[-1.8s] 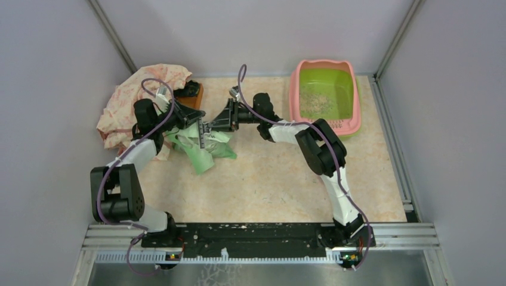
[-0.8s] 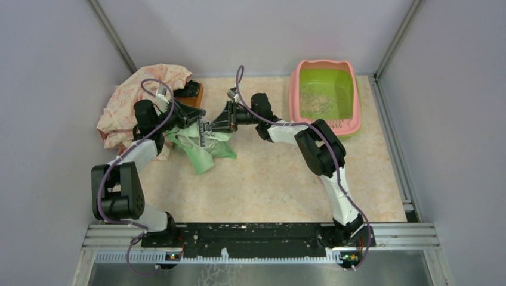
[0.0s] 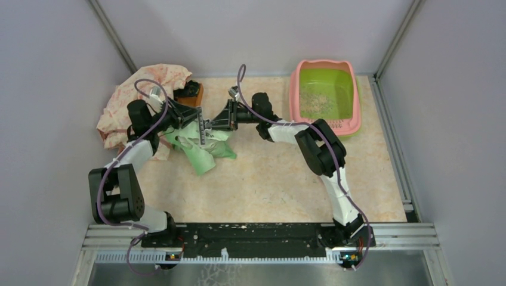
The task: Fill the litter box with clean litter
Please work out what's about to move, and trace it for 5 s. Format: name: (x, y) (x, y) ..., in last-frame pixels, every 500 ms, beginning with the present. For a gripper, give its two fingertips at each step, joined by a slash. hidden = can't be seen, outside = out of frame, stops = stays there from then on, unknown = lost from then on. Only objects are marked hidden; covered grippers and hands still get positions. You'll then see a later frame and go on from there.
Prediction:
black-and-white bag clip: (202, 126) (201, 126) (201, 125) (199, 125) (198, 125) (198, 125) (198, 126) (198, 125) (205, 118) (220, 101) (229, 93)
robot's left gripper: (198, 114)/(200, 109) (200, 112)/(201, 111) (201, 112)/(201, 112) (200, 112)/(200, 112) (200, 111)/(200, 111) (200, 112)/(200, 112) (200, 113)/(200, 113) (199, 115)/(200, 112) (197, 116)/(197, 112) (194, 118)/(195, 113) (191, 125)/(194, 117)
robot's right gripper: (208, 126)/(208, 127) (206, 125)/(207, 126) (205, 125)/(206, 128) (204, 124)/(205, 128) (204, 123)/(204, 126) (204, 123)/(204, 127) (204, 124)/(204, 128) (204, 126)/(204, 127) (209, 123)/(210, 124) (228, 102)/(229, 103) (236, 90)/(237, 91)

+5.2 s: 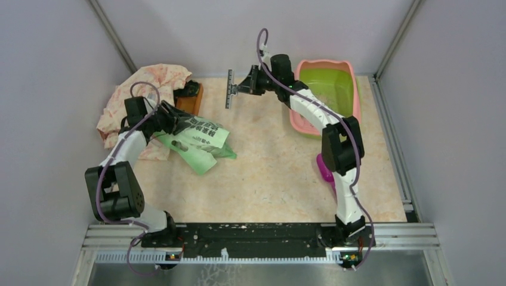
black-and-white bag clip: (230, 89) (221, 96) (218, 99) (217, 100) (215, 104) (212, 105) (213, 106) (216, 104) (203, 104) (187, 108) (181, 106)
robot's left gripper: (190, 123)/(193, 115) (186, 115)/(189, 107) (183, 108)/(186, 100) (183, 118)/(187, 110) (187, 131)/(191, 122) (186, 131)/(193, 114) (192, 123)/(193, 120) (191, 118)/(191, 118) (188, 123)/(188, 123) (192, 120)/(192, 120) (192, 119)/(192, 119)
robot's right gripper: (236, 90)/(237, 90) (227, 98)/(228, 99) (223, 100)/(224, 100) (223, 101)/(224, 101) (221, 105)/(222, 105) (218, 106)/(219, 106) (218, 106)/(218, 106) (221, 105)/(222, 104) (209, 105)/(209, 104) (192, 109)/(193, 109) (187, 112)/(188, 111)

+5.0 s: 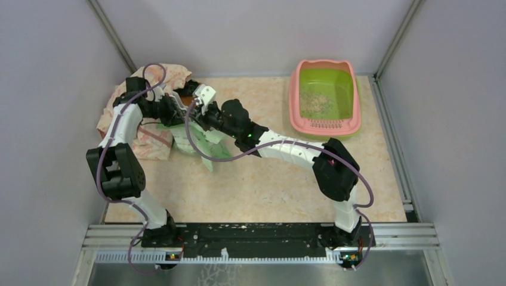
black-and-white bag clip: (181, 106) (183, 104) (183, 106) (183, 110) (183, 111) (184, 114) (187, 119) (188, 119) (193, 122) (198, 124) (198, 124)
robot's right gripper: (187, 112)/(188, 111) (189, 108)/(190, 107) (188, 112)/(189, 111) (189, 117)/(190, 116) (191, 116)/(191, 115) (194, 119)/(195, 118) (199, 120)/(200, 120) (202, 130)/(208, 117) (223, 138)/(232, 126) (213, 128)/(221, 117) (206, 133)/(211, 125)

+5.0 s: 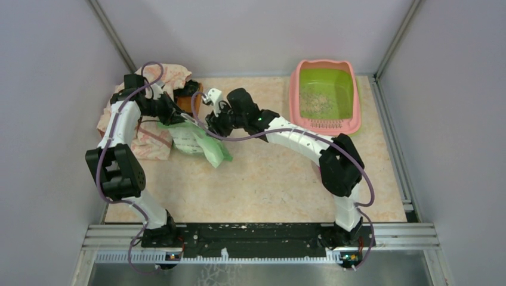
green litter bag: (198, 140) (200, 141) (210, 145) (220, 145) (225, 142) (223, 141) (222, 141) (223, 143) stops
black-and-white bag clip: (198, 124) (199, 125) (207, 129) (220, 127) (228, 122) (227, 122) (226, 124) (224, 126) (222, 128) stops
robot's left gripper: (191, 117)/(191, 117) (191, 117)/(191, 117) (197, 121)/(197, 121) (218, 126)/(218, 126) (218, 118)/(222, 114) (207, 125)/(219, 112) (201, 128)/(214, 114) (202, 128)/(213, 114) (209, 121)/(209, 121) stops
robot's right gripper: (206, 134)/(211, 126) (207, 131)/(209, 128) (213, 135)/(213, 134) (236, 140)/(236, 140) (241, 132)/(241, 132) (240, 132)/(240, 132) (238, 133)/(239, 133) (237, 135)/(237, 134) (237, 134)/(237, 134) (232, 139)/(237, 129) (227, 150)/(235, 132)

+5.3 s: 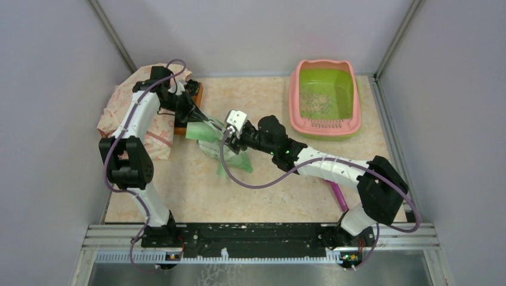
green litter bag: (221, 145) (221, 145) (220, 144) (219, 144) (219, 145) (219, 145) (220, 145) (220, 145) (220, 146) (223, 134) (226, 132)
black-and-white bag clip: (219, 130) (218, 129) (216, 126) (212, 121) (210, 119) (211, 119) (212, 120) (212, 122) (224, 128) (237, 113) (241, 111)
robot's left gripper: (207, 119)/(207, 119) (207, 119)/(207, 119) (208, 119)/(208, 119) (207, 118)/(207, 118) (206, 118)/(206, 118) (207, 118)/(207, 118) (207, 117)/(207, 117) (208, 117)/(208, 117) (207, 116)/(207, 116) (199, 105)/(201, 102) (200, 106)/(201, 103)
robot's right gripper: (220, 139)/(227, 125) (221, 136)/(225, 128) (221, 131)/(224, 127) (219, 128)/(222, 123) (221, 128)/(223, 124) (224, 131)/(226, 127) (227, 134)/(229, 130) (229, 136)/(231, 132) (239, 152)/(247, 140) (239, 140)/(244, 134) (243, 127)/(251, 120)

